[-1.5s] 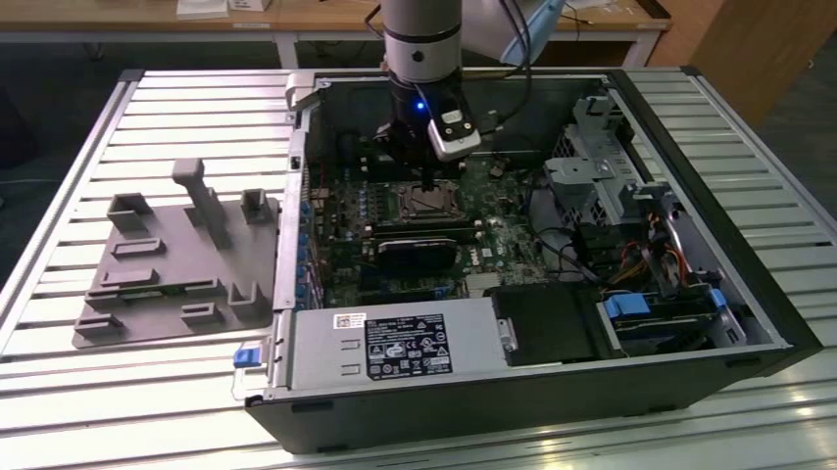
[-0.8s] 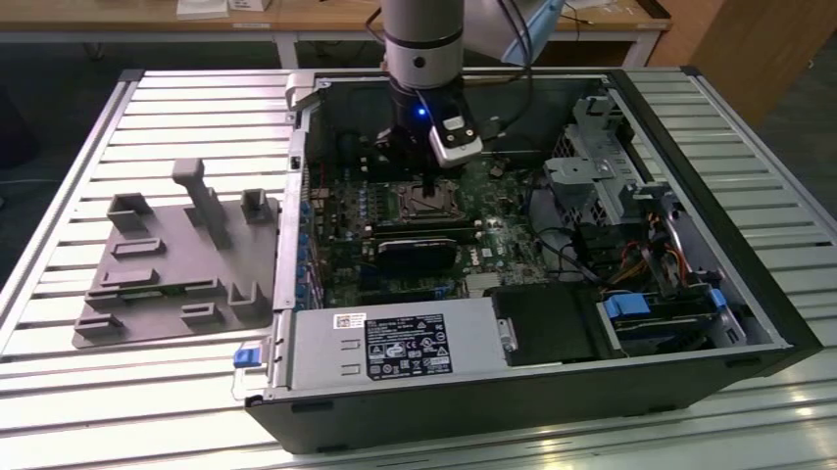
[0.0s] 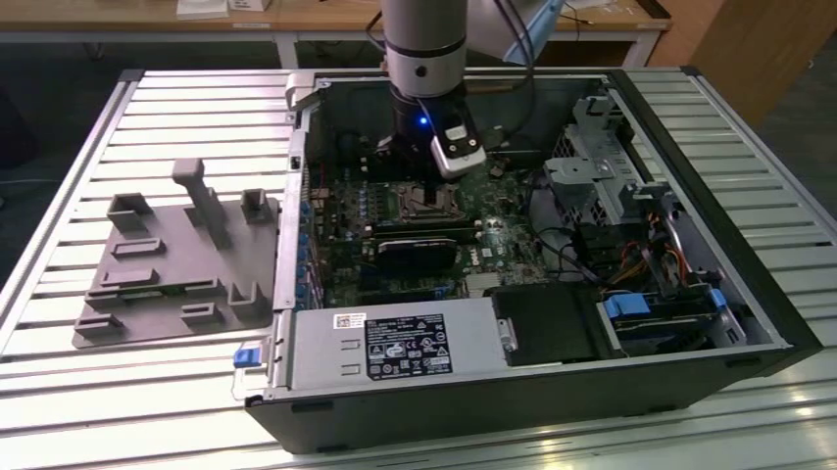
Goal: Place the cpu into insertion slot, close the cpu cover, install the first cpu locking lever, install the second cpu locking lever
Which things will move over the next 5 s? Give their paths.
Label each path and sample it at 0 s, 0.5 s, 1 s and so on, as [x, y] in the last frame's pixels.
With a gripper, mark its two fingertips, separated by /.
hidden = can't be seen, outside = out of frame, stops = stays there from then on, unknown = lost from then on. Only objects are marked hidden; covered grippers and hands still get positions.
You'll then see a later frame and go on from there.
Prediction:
gripper: [431, 206]/[431, 206] [432, 208]/[432, 208] [433, 211]/[433, 211] [433, 213]/[433, 213] [431, 215]/[430, 214] [427, 217]/[427, 217] [425, 219]/[424, 219] [424, 219]/[423, 219] stops

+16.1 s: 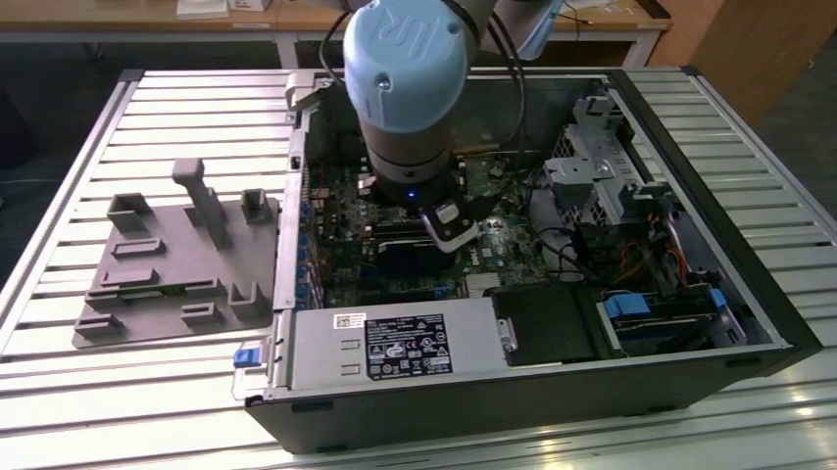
gripper: [413, 214]/[413, 214] [423, 214]/[423, 214] [430, 216]/[430, 216] [433, 218]/[432, 218] [434, 216]/[433, 217] [434, 214]/[433, 214] [433, 213]/[433, 213] [433, 211]/[432, 211] [431, 204]/[431, 204] stops

